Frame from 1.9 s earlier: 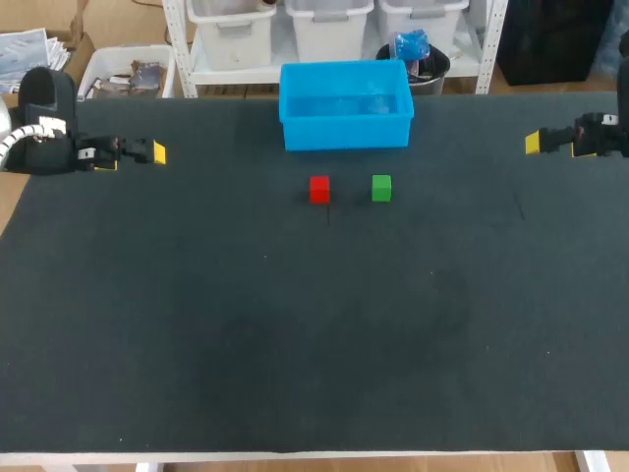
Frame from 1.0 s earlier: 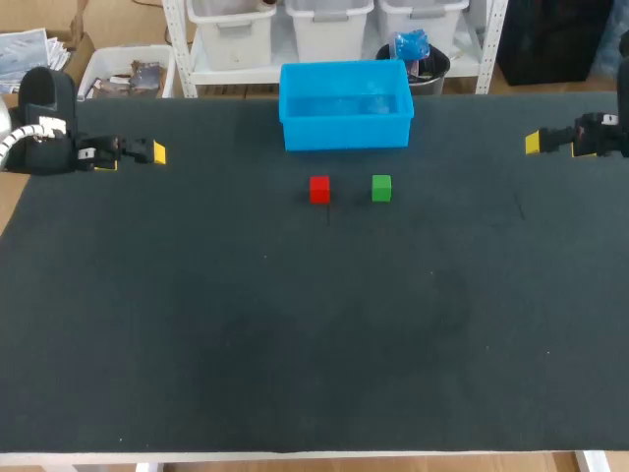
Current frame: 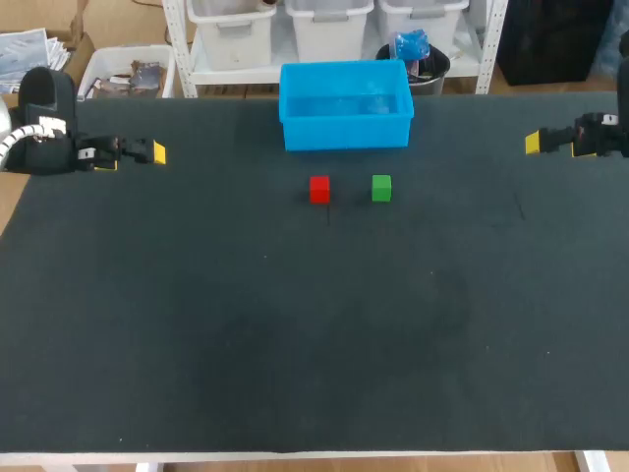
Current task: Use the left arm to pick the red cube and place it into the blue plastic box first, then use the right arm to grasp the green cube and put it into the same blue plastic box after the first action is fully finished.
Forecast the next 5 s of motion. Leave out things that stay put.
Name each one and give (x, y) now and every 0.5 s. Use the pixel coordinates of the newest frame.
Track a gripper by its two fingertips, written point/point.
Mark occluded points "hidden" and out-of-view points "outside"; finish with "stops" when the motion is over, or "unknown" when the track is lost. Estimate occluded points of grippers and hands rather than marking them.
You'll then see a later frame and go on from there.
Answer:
robot's left gripper: (114, 163)/(159, 158) (163, 160)/(208, 159) (215, 149)/(265, 151) (216, 146)/(270, 150) (248, 143)/(301, 152) (279, 142)/(333, 145) (286, 153)/(341, 155) (284, 175)/(339, 173) (284, 187)/(337, 182) (288, 191)/(340, 187) (288, 192)/(338, 190)

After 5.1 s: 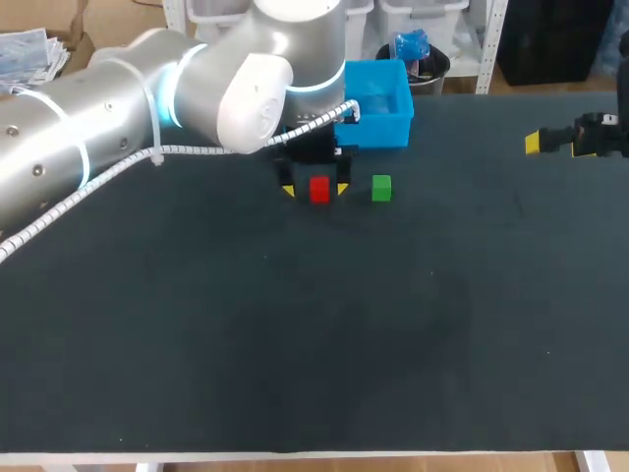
red cube: (319, 190) (318, 189) (305, 152) (292, 116) (281, 94) (283, 86) (293, 82) (305, 84) (313, 89) (315, 117) (315, 115)
robot's left gripper: (292, 192)/(335, 191) (307, 190)/(324, 190) (307, 148)/(326, 148) (287, 112)/(306, 113) (273, 90)/(289, 95) (278, 81)/(292, 88) (294, 66)/(307, 73) (308, 66)/(320, 72) (310, 85)/(322, 91) (306, 86)/(329, 98) (297, 52)/(332, 72)

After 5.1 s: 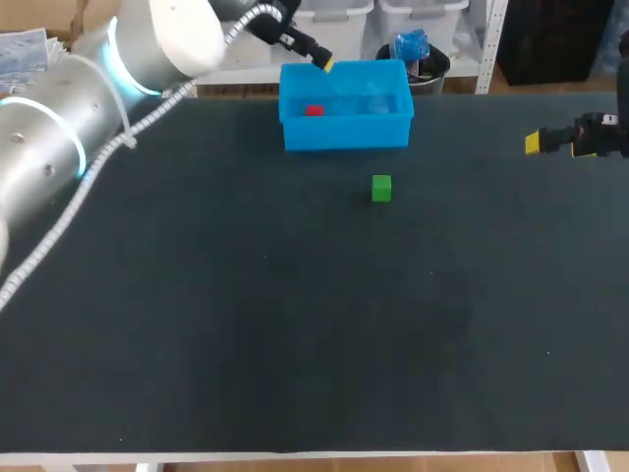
robot's left gripper: (292, 46)/(327, 66) (269, 62)/(303, 84) (239, 108)/(276, 132) (182, 148)/(213, 179) stops
robot's right gripper: (530, 149)/(573, 152) (530, 149)/(573, 152) (530, 149)/(573, 152) (530, 149)/(573, 152) (529, 151)/(572, 153) (455, 135)/(506, 133) (440, 129)/(494, 124) (439, 133)/(493, 127) (386, 146)/(444, 144) (365, 149)/(422, 142) (362, 164)/(417, 157)

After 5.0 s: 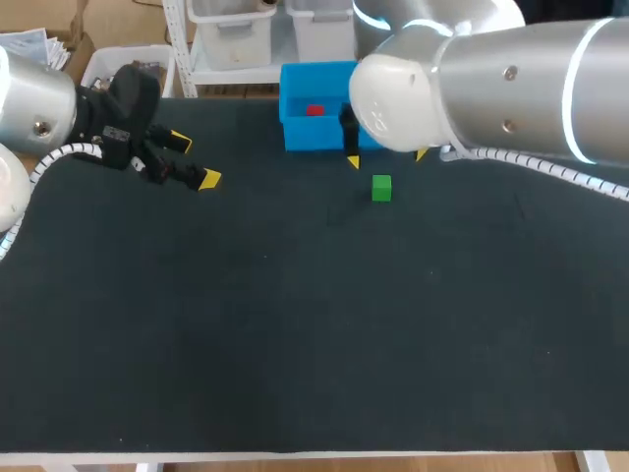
green cube: (381, 188) (381, 188) (381, 188) (381, 188) (383, 186) (388, 160) (390, 120) (389, 104) (385, 91) (379, 81) (371, 74)
robot's right gripper: (362, 164)/(417, 157) (366, 176)/(420, 172) (364, 179)/(417, 176) (360, 191)/(412, 188) (376, 196)/(397, 195) (379, 174)/(397, 173) (381, 122)/(400, 122) (378, 108)/(396, 108) (376, 98)/(394, 99) (370, 86)/(388, 86) (359, 78)/(376, 79)

